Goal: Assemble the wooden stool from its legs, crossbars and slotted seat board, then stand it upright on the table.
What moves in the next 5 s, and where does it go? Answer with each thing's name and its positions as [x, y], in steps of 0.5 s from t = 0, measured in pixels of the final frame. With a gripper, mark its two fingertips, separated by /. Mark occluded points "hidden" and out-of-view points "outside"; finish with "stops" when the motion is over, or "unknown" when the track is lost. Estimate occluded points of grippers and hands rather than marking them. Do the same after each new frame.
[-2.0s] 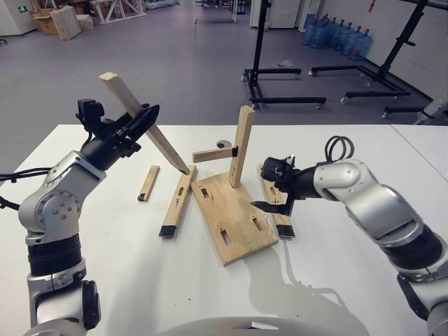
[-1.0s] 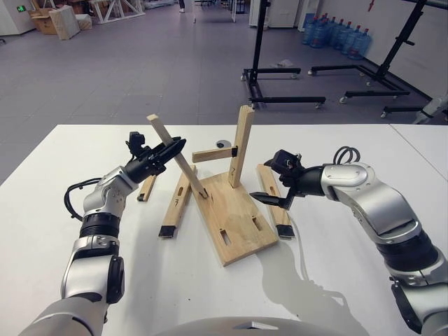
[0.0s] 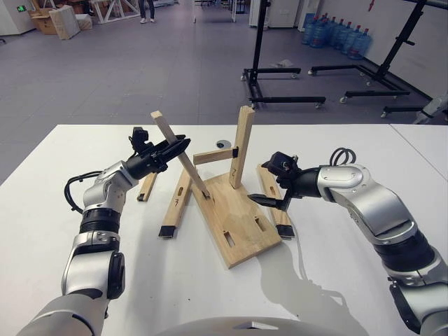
wooden stool leg: [181, 155] [183, 160] [183, 159] [183, 157] [183, 157] [184, 157] [184, 157] [187, 158] [191, 160] stops
left gripper: [190, 139]/[185, 135] [191, 145]/[186, 141] [191, 145]/[186, 140] [192, 144]/[187, 139] [192, 145]/[188, 139] [194, 145]/[189, 139] [196, 146]/[191, 139] [199, 149]/[194, 141] [204, 153]/[199, 145] [208, 158]/[203, 148] [209, 157]/[203, 148]
right gripper: [247, 196]/[261, 165] [246, 196]/[260, 166] [245, 197]/[259, 166] [244, 197]/[258, 166] [243, 197]/[257, 167] [243, 197]/[256, 167] [242, 197]/[256, 167] [242, 197]/[255, 167] [229, 165]/[246, 127] [211, 126]/[234, 83] [209, 127]/[228, 88]

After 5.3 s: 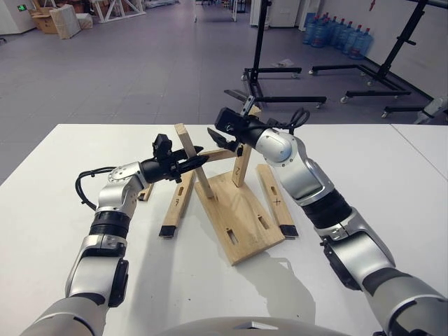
slotted wooden seat board: [239, 216] [246, 216] [251, 216] stops
wooden stool leg: [195, 161] [202, 160] [208, 160] stops
wooden leg marked 2: [246, 146] [253, 146] [259, 145] stops
short wooden crossbar: [219, 154] [227, 156] [233, 157] stops
left gripper: [209, 157]/[204, 148] [217, 156]/[211, 147] [223, 155]/[217, 147] [225, 156]/[219, 147] [227, 156]/[221, 147] [227, 157]/[220, 146] [198, 146]/[185, 133] [168, 154]/[147, 146] [148, 182]/[123, 181] [160, 183]/[135, 182] [155, 186]/[141, 186]
right gripper: [207, 128]/[224, 91] [206, 125]/[226, 87] [208, 122]/[230, 86] [221, 126]/[242, 92] [230, 129]/[250, 97] [229, 135]/[248, 103] [222, 105]/[251, 69] [250, 80]/[275, 56] [302, 77]/[310, 77] [296, 78]/[305, 79] [292, 82]/[302, 82]

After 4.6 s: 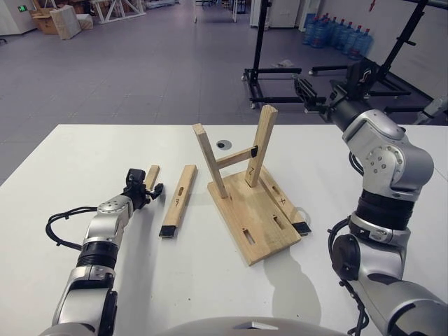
short wooden crossbar: [148, 183] [148, 184] [150, 74] [194, 34] [213, 56] [222, 65] [224, 65] [243, 78] [286, 110] [311, 144] [291, 169]
left gripper: [162, 184]/[137, 183] [153, 187]/[141, 186] [153, 87]/[137, 85] [195, 53]/[178, 45] [214, 72]/[200, 63] [222, 80]/[209, 71] [223, 80]/[210, 71] [205, 76]/[191, 69] [158, 63]/[143, 64] [129, 67]/[112, 72] [149, 92]/[132, 94]
right gripper: [295, 78]/[304, 79] [292, 83]/[301, 83] [314, 50]/[323, 49] [228, 32]/[236, 64] [221, 12]/[231, 62] [218, 13]/[228, 59] [219, 27]/[227, 54] [237, 50]/[244, 63] [282, 85]/[289, 93] [307, 123]/[315, 125] [284, 150]/[292, 150]

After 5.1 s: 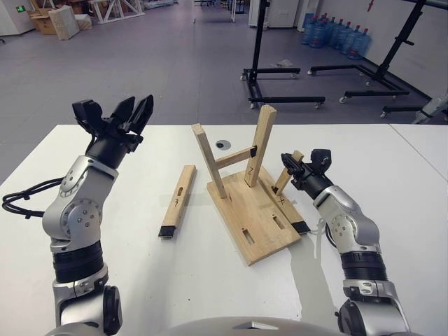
left gripper: [151, 95]/[134, 97] [156, 97]/[139, 97] [160, 99]/[143, 99] [164, 102]/[146, 101] [168, 104]/[149, 103] [154, 85]/[137, 86] [171, 125]/[156, 121] [190, 158]/[176, 149] [198, 159]/[181, 149] [202, 160]/[184, 149] [203, 161]/[185, 151]
right gripper: [281, 155]/[289, 155] [280, 153]/[288, 153] [280, 162]/[290, 162] [279, 171]/[291, 171] [279, 179]/[293, 179] [303, 122]/[317, 121] [313, 164]/[324, 159] [308, 201]/[318, 197] [299, 193]/[312, 190] [291, 195]/[307, 191] [284, 203]/[301, 199]

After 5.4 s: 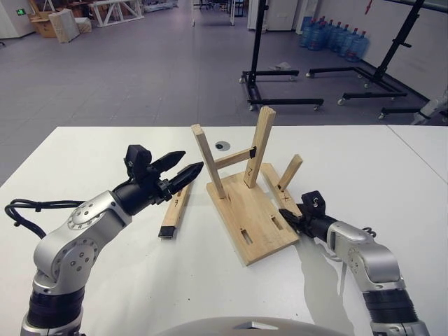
slotted wooden seat board: [251, 216] [251, 216] [251, 216] [251, 216] [251, 216] [251, 216] [251, 216] [251, 216] [249, 216] [246, 217] [242, 218]
short wooden crossbar: [290, 173] [308, 151] [372, 65] [315, 60] [284, 82] [267, 92] [261, 95] [256, 100] [249, 108] [240, 117] [231, 126]
wooden leg marked 4: [286, 197] [296, 177] [317, 93] [251, 89] [224, 109] [211, 119] [208, 122] [205, 128] [202, 134] [198, 140] [193, 146]
left gripper: [204, 162]/[186, 152] [200, 151]/[185, 142] [193, 106]/[185, 105] [208, 99]/[202, 97] [205, 74]/[210, 82] [210, 67]/[218, 80] [216, 73]/[221, 85] [216, 81]/[218, 90] [213, 91]/[212, 98] [210, 103]/[206, 106] [206, 114]/[199, 115]
right gripper: [279, 209]/[297, 204] [293, 192]/[309, 187] [323, 128]/[337, 123] [275, 140]/[287, 130] [251, 159]/[263, 148] [239, 167]/[250, 156] [234, 169]/[246, 158] [236, 176]/[240, 161] [247, 193]/[247, 173] [263, 216]/[265, 190] [278, 238]/[283, 207]

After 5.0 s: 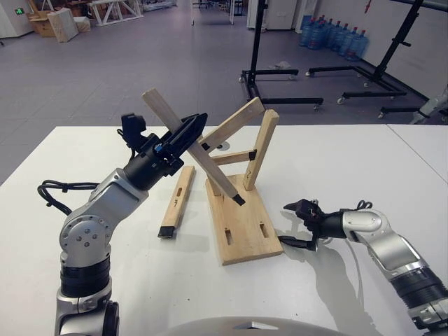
slotted wooden seat board: [242, 218] [233, 218] [233, 218] [233, 218] [233, 218] [233, 218] [234, 217] [236, 215] [238, 212] stops
short wooden crossbar: [231, 126] [226, 135] [227, 174] [231, 179] [233, 184] [233, 189] [236, 195] [242, 201] [248, 207] stops
wooden leg marked 4: [193, 146] [186, 152] [190, 181] [189, 186] [190, 190] [192, 195] [195, 199] [201, 202] [207, 205] stops
left gripper: [206, 114]/[199, 115] [204, 124]/[196, 120] [214, 167]/[206, 157] [212, 173]/[207, 160] [212, 180]/[208, 165] [213, 186]/[210, 171] [216, 196]/[212, 179] [219, 209]/[215, 189] [223, 223]/[218, 199] [205, 204]/[187, 190] [184, 180]/[150, 176]
right gripper: [278, 238]/[283, 207] [264, 239]/[273, 210] [283, 224]/[296, 200] [279, 222]/[291, 197] [276, 221]/[288, 195] [275, 219]/[287, 193] [273, 219]/[285, 193] [270, 221]/[282, 196] [267, 224]/[279, 198] [270, 221]/[284, 197] [274, 217]/[292, 196]

